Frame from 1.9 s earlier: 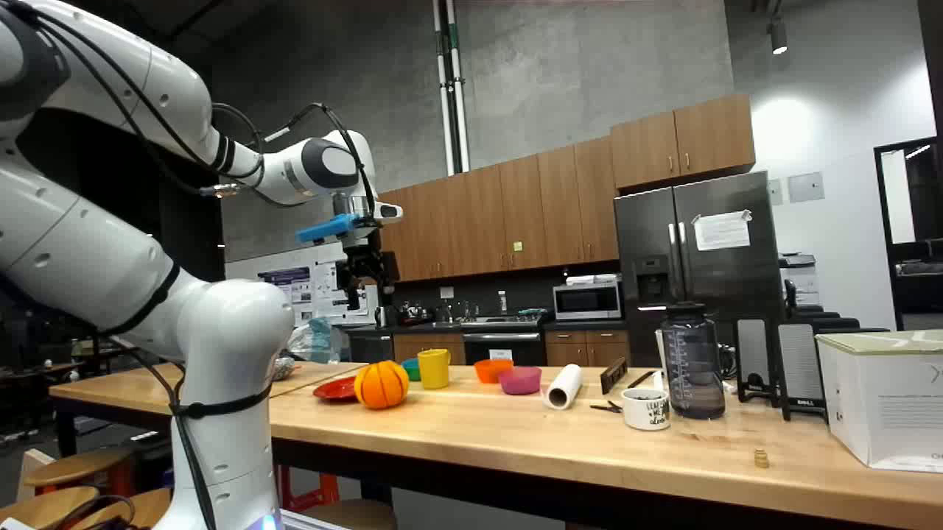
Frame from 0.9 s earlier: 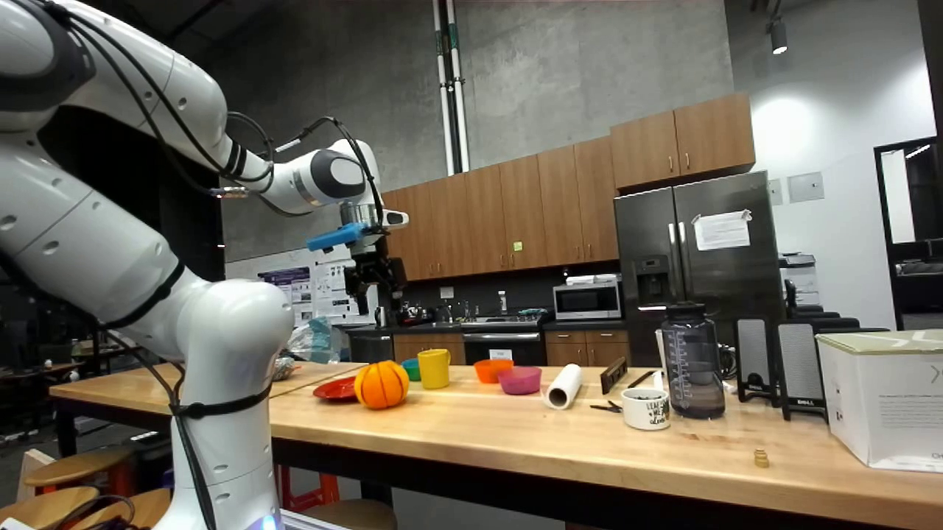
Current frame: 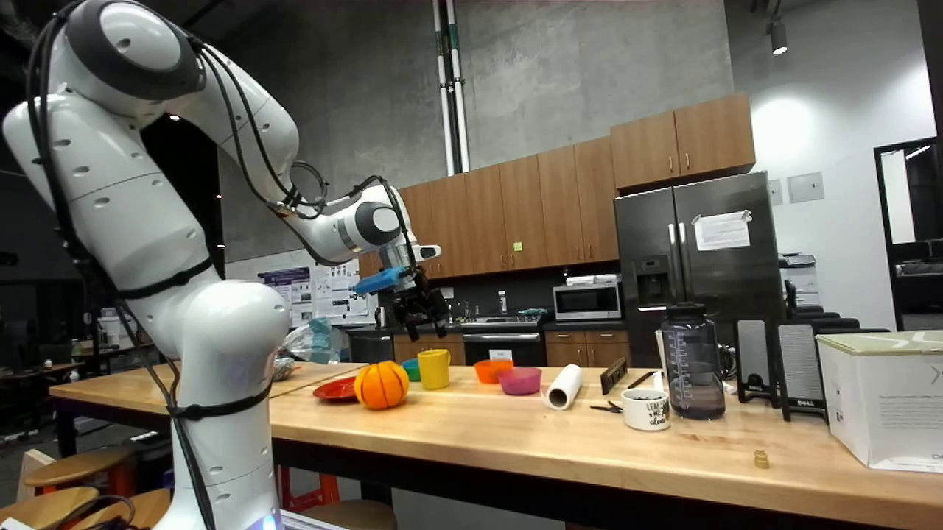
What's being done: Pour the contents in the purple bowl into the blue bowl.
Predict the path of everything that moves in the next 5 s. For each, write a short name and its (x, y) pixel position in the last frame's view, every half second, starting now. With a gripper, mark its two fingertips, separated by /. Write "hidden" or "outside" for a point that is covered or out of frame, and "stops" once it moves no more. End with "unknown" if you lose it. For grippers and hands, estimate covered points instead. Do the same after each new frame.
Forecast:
gripper: (444, 339)/(418, 342) (473, 345)/(449, 348) (494, 352)/(473, 353) (515, 357)/(496, 356) (526, 366)/(510, 362) (529, 376)/(515, 370) stops

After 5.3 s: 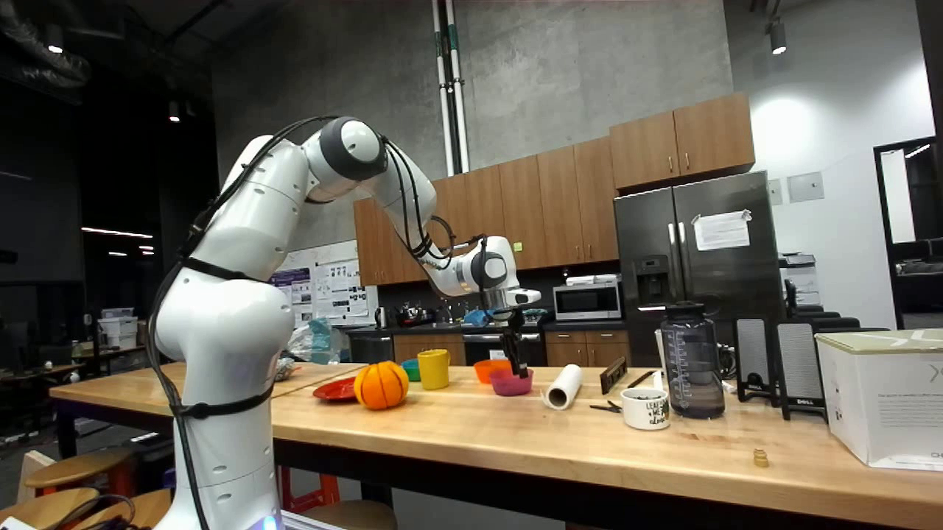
purple bowl: (511, 383) (511, 383) (511, 383) (515, 378) (515, 374) (511, 364) (501, 350) (480, 341) (460, 338) (442, 336) (429, 338)
gripper: (526, 378)/(518, 374) (528, 381)/(516, 375) (527, 386)/(520, 382) (525, 382)/(524, 382) (524, 375)/(523, 375) (522, 366)/(521, 366) (512, 349)/(511, 349) (490, 340)/(490, 340) (472, 336)/(471, 336) (457, 335)/(457, 335) (443, 334)/(442, 334)

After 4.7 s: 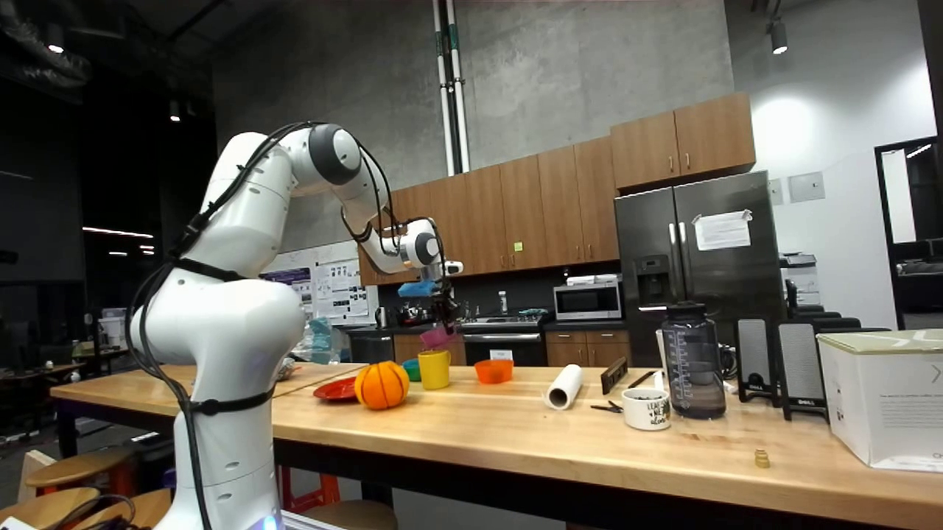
purple bowl: (436, 336) (425, 340) (426, 348) (429, 347) (434, 346) (434, 348) (430, 348) (422, 348) stops
gripper: (452, 334)/(451, 334) (440, 335)/(440, 335) (441, 345)/(441, 345) (444, 342)/(443, 342) (451, 340)/(450, 340) (451, 343)/(450, 343) (449, 341)/(448, 341) (437, 342)/(436, 343) (431, 338)/(430, 338) (434, 332)/(433, 332) (433, 331)/(432, 331)

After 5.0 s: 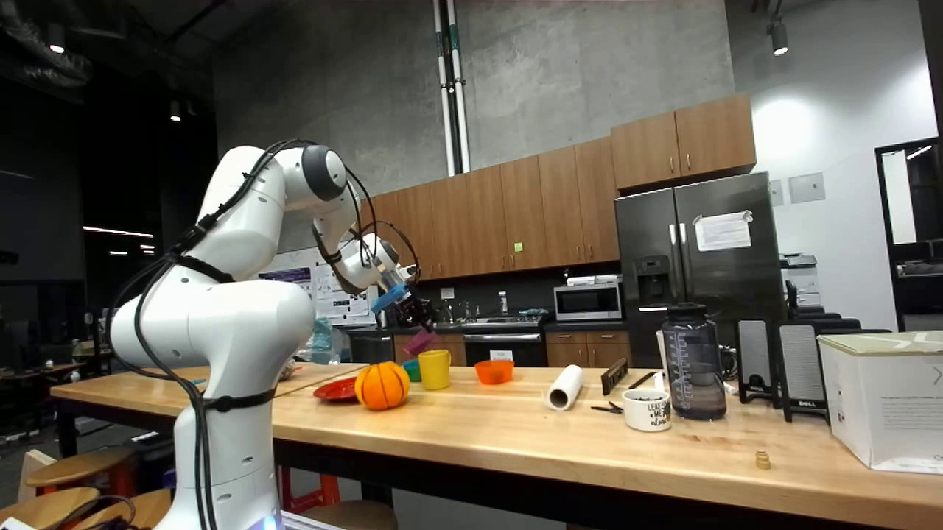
purple bowl: (421, 342) (426, 342) (426, 342) (426, 340) (427, 339) (427, 337) (428, 334) (430, 330) (431, 326) stops
gripper: (433, 331)/(432, 331) (435, 330)/(435, 331) (433, 331)/(432, 331) (429, 325)/(428, 326) (430, 323)/(430, 324) (432, 320)/(431, 321) (433, 317)/(433, 318) (433, 314)/(433, 315) (434, 310)/(434, 311) stops

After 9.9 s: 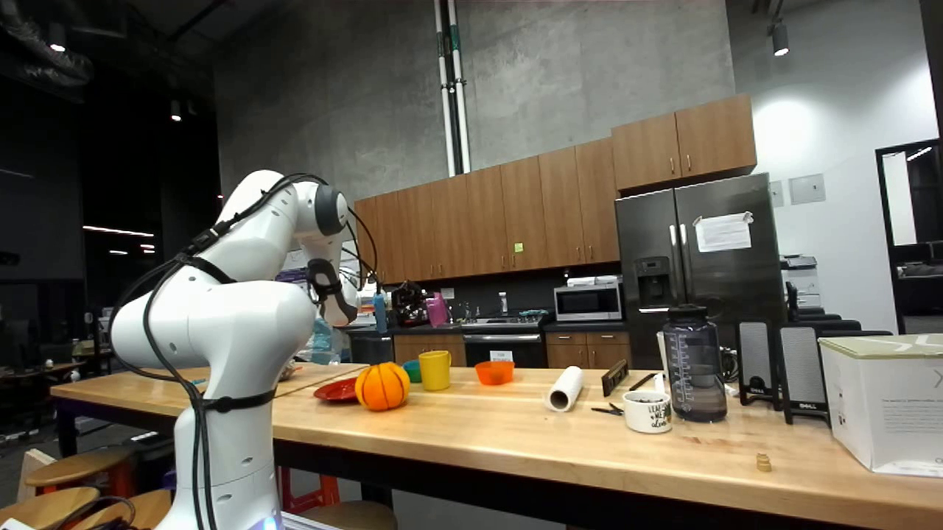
purple bowl: (436, 311) (436, 308) (434, 318) (431, 329) (426, 330) (434, 319) (452, 308) (476, 302) (502, 302) (522, 308) (542, 313)
gripper: (435, 293)/(435, 293) (434, 291)/(434, 291) (434, 302)/(434, 303) (433, 312)/(433, 313) (430, 318)/(430, 318) (439, 305)/(438, 305) (460, 299)/(459, 299) (486, 297)/(486, 297) (513, 300)/(512, 300) (536, 305)/(536, 305) (556, 310)/(555, 309)

